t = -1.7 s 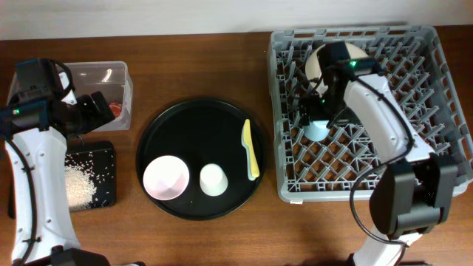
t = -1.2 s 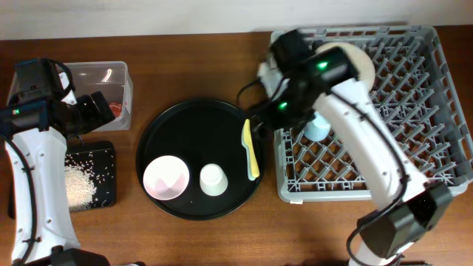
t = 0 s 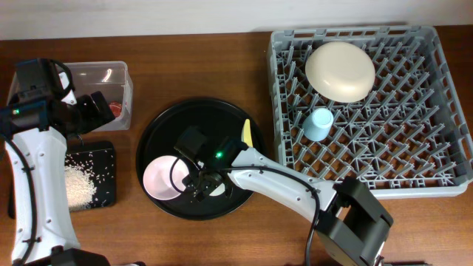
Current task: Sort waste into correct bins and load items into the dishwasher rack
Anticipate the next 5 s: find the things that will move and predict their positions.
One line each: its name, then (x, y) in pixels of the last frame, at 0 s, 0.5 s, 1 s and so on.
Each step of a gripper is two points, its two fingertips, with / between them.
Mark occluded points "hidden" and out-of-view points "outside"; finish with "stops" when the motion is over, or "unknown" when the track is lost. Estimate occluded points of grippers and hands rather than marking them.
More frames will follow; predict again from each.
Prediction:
white cup: (214, 180) (214, 179) (214, 178) (243, 168) (316, 144) (373, 126) (365, 131) (360, 134) stops
robot's right gripper: (195, 188)/(222, 165) (200, 187)/(223, 166) (207, 185)/(223, 171) (218, 156)/(237, 143) (327, 115)/(351, 116) (365, 115)/(388, 120) (358, 121)/(379, 125) (350, 126)/(386, 131) (251, 123)/(281, 111) (176, 176)/(199, 158) (167, 177)/(185, 161)

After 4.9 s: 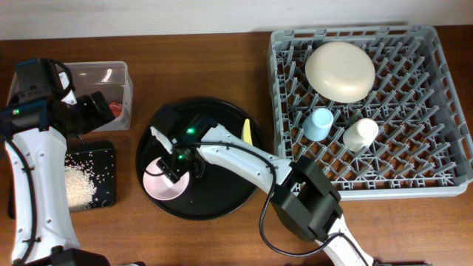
pink bowl: (166, 177) (166, 177) (166, 177) (164, 176) (241, 125) (405, 59) (455, 57) (441, 47) (454, 62) (438, 74) (433, 80)
robot's right gripper: (166, 176)/(185, 161) (171, 175)/(186, 163) (179, 174)/(191, 165) (183, 169)/(185, 167) (219, 122)/(219, 122) (472, 71)/(472, 71) outside (470, 54)/(470, 54) outside (461, 97)/(462, 97) (429, 78)/(430, 78)

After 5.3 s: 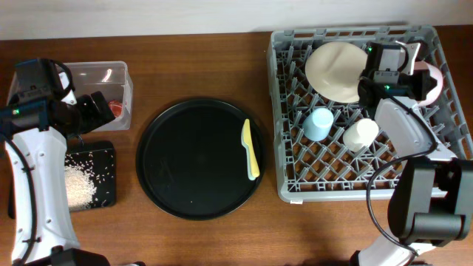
pink bowl: (426, 83) (425, 86) (421, 89) (400, 95) (391, 98) stops
robot's right gripper: (434, 84)/(435, 84) (436, 80)/(436, 80) (423, 85)/(423, 85) (377, 94)/(407, 86) (303, 89)/(335, 80) (236, 146)/(252, 140) (243, 150)/(256, 146) (244, 152)/(256, 148) (246, 153)/(253, 150) (247, 153)/(254, 151) (251, 148)/(252, 148)

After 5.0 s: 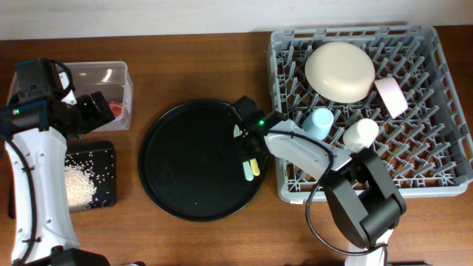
yellow plastic knife: (249, 147) (249, 147) (250, 146) (250, 148) (239, 168) (235, 169) stops
mint green plastic knife: (243, 152) (243, 152) (244, 152) (246, 154) (246, 154) (246, 154) (246, 154) (247, 154) (251, 147) (268, 118) (285, 114)
robot's right gripper: (251, 149)/(251, 149) (247, 145)/(254, 142) (250, 148)/(251, 147) (250, 141)/(250, 141) (254, 126)/(257, 125) (237, 158)/(252, 152) (236, 159)/(258, 150) (243, 155)/(251, 151) (247, 154)/(250, 153) (276, 114)/(280, 113) (286, 111)/(290, 111)

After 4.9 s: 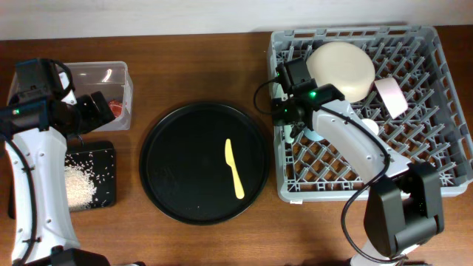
yellow plastic knife: (234, 168) (234, 168) (234, 168) (234, 168) (234, 168) (234, 168) (241, 167) (243, 166) (245, 168) (243, 121) (289, 98)
mint green plastic knife: (285, 112) (285, 121) stops
robot's right gripper: (282, 112)/(286, 112) (283, 111)/(300, 110) (230, 140)/(246, 135) (231, 164)/(246, 159) (226, 179)/(242, 174) (234, 181)/(240, 180) (244, 176)/(250, 175) (242, 182)/(252, 179) (247, 183)/(251, 181) (246, 137)/(251, 136) (289, 111)/(295, 111)

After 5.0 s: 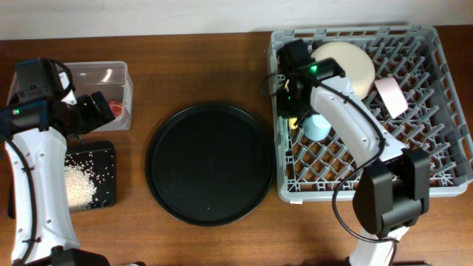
yellow plastic knife: (289, 98) (287, 104) (284, 110) stops
robot's left gripper: (68, 130)/(106, 111) (68, 130)/(106, 111) (68, 130)/(106, 111) (68, 130)/(106, 112) (68, 130)/(106, 111) (68, 130)/(106, 111) (68, 130)/(106, 111) (68, 130)/(106, 111) (51, 167)/(109, 155) (107, 176)/(148, 170) (126, 169)/(165, 170)
robot's right gripper: (289, 111)/(295, 111) (286, 91)/(311, 89) (286, 79)/(327, 76) (421, 69)/outside (389, 170)/(436, 176) (346, 152)/(383, 155) (343, 159)/(381, 162) stops

